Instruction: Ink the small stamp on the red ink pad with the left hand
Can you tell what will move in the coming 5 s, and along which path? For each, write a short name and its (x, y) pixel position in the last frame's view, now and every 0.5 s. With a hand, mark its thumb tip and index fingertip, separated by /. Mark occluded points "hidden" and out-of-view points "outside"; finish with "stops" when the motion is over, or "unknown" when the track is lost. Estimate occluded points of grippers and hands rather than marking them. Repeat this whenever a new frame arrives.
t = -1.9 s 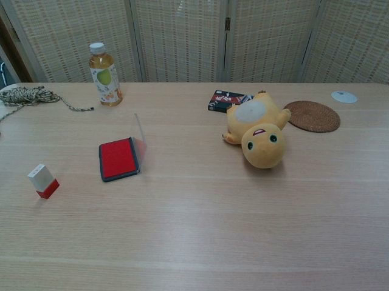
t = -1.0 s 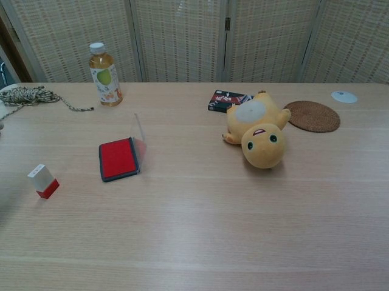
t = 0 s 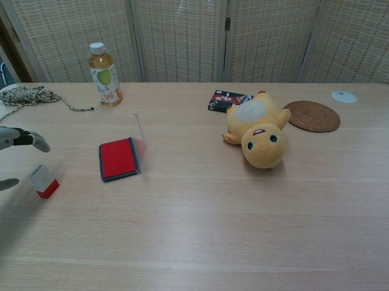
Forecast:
small white and red stamp: (44, 181) (44, 181) (44, 181) (44, 181) (44, 182) (42, 183) (42, 181) (47, 169) (77, 150) (99, 149) (109, 151)
left robot hand: (18, 181)/(48, 150) (26, 185)/(52, 158) (30, 185)/(53, 161) (32, 184)/(51, 165) (33, 184)/(50, 169) (33, 186)/(49, 172) (34, 183)/(48, 169) (40, 169)/(53, 157) (70, 150)/(83, 140) (94, 148)/(106, 139) (105, 151)/(116, 141)

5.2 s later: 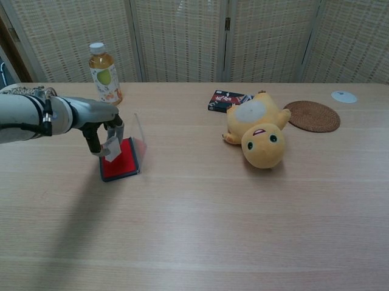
small white and red stamp: (114, 152) (112, 155) (107, 153) (85, 148) (61, 152) (61, 163) (61, 165) (61, 167) (64, 167) stops
left robot hand: (109, 152)/(120, 142) (107, 156)/(118, 147) (102, 153)/(114, 144) (80, 148)/(92, 138) (55, 153)/(67, 142) (56, 165)/(68, 153) (57, 167)/(68, 156) (56, 169)/(67, 157) (56, 171)/(72, 152) (44, 155)/(66, 114) outside

